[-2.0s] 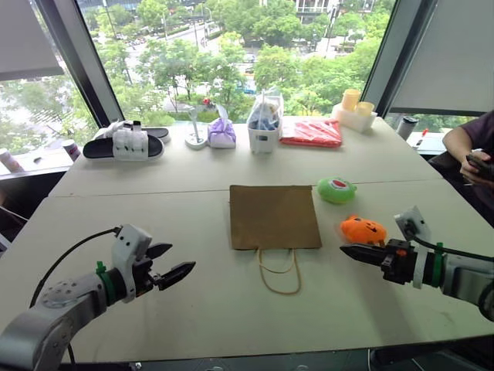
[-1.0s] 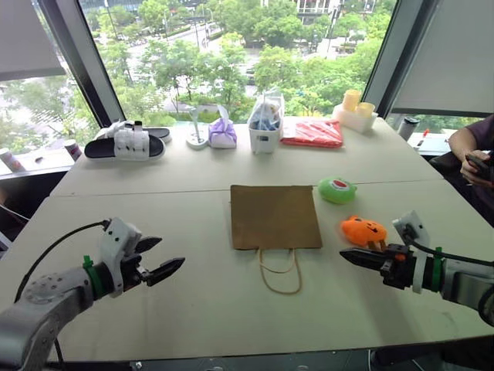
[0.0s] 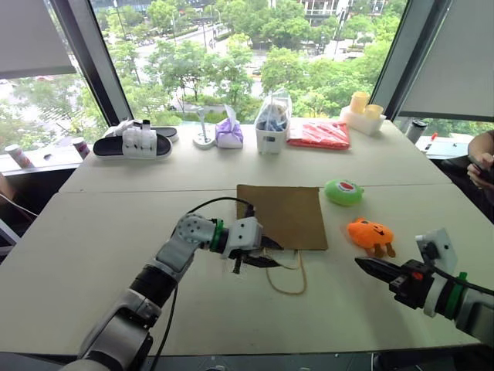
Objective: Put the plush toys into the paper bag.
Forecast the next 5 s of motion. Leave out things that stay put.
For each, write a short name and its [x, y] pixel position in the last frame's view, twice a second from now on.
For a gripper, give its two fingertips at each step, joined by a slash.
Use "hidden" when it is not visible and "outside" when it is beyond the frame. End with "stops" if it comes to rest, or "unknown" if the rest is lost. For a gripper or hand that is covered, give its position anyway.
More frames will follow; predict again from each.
orange plush toy: [370, 236] [368, 234] [364, 233] [362, 232] [361, 232] [360, 231] [358, 230] [359, 226] [347, 225] [295, 225] [281, 220]
green plush toy: [343, 192] [340, 192] [336, 191] [334, 191] [333, 190] [332, 190] [331, 190] [334, 190] stops
left gripper: [283, 249]/[281, 265] [289, 196]/[290, 199] [301, 182]/[302, 183] [313, 171]/[314, 173] [315, 163]/[316, 165] [299, 172]/[301, 173] [299, 177]/[300, 179] [294, 176]/[296, 178] [294, 163]/[296, 165] [302, 159]/[304, 160] [293, 154]/[294, 156]
right gripper: [354, 260]/[357, 258] [329, 257]/[331, 255] [286, 230]/[287, 228] [276, 227]/[279, 224] [276, 228]/[278, 225] [300, 225]/[312, 220] [350, 224]/[377, 215] [349, 221]/[360, 214] [336, 218]/[344, 215] [288, 224]/[299, 217] [288, 230]/[305, 210]

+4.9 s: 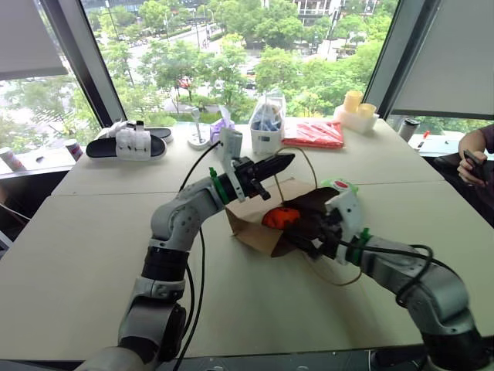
brown paper bag: [280, 217] [278, 216] [276, 214] [272, 215] [275, 218] [274, 216] [278, 216] [278, 215] [276, 212] [285, 201] [287, 213]
orange plush toy: [282, 220] [277, 219] [273, 216] [270, 216] [279, 218] [282, 214] [283, 213] [282, 213] [279, 211] [286, 212] hidden
green plush toy: [338, 192] [333, 190] [334, 191] [357, 204] [311, 212] [294, 213] [295, 216] [293, 215] [291, 211] [296, 195] [292, 199]
left gripper: [294, 154]/[296, 155] [286, 155]/[288, 156] [280, 153]/[282, 155] [284, 147]/[286, 149] [300, 148]/[301, 149] [300, 143]/[301, 144] [294, 144]/[295, 145] [292, 144]/[293, 145] [291, 142]/[293, 144] [274, 120]/[276, 122] [271, 133]/[272, 135]
right gripper: [283, 234]/[301, 214] [306, 211]/[322, 195] [327, 198]/[339, 186] [354, 208]/[365, 200] [308, 215]/[321, 207] [289, 216]/[304, 202] [343, 232]/[367, 228] [352, 260]/[358, 260] [348, 252]/[350, 251] [377, 180]/[380, 179] [355, 169]/[357, 158]

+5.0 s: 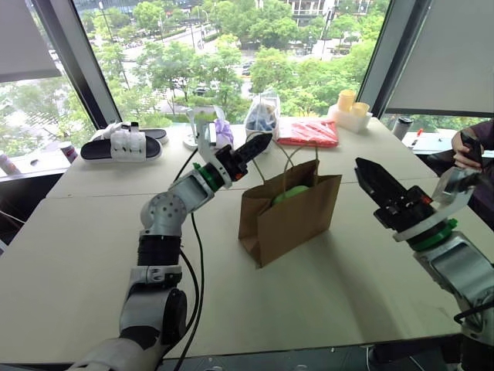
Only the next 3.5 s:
brown paper bag: [287, 213] [285, 212] [283, 211] [287, 211] [287, 211] [297, 207] [300, 203] [296, 202]
green plush toy: [292, 199] [288, 199] [285, 199] [290, 199] [293, 197] [303, 195] [310, 194] hidden
left gripper: [271, 133]/[272, 135] [243, 156]/[250, 160] [215, 179]/[228, 185] [236, 201]/[252, 222] [253, 202]/[269, 221] [272, 203]/[274, 206] [274, 192]/[276, 199] [265, 186]/[266, 205]
right gripper: [355, 169]/[357, 158] [351, 201]/[353, 195] [347, 233]/[350, 232] [284, 233]/[287, 231] [269, 232]/[272, 229] [281, 249]/[283, 247] [299, 275]/[301, 273] [299, 274]/[302, 271]

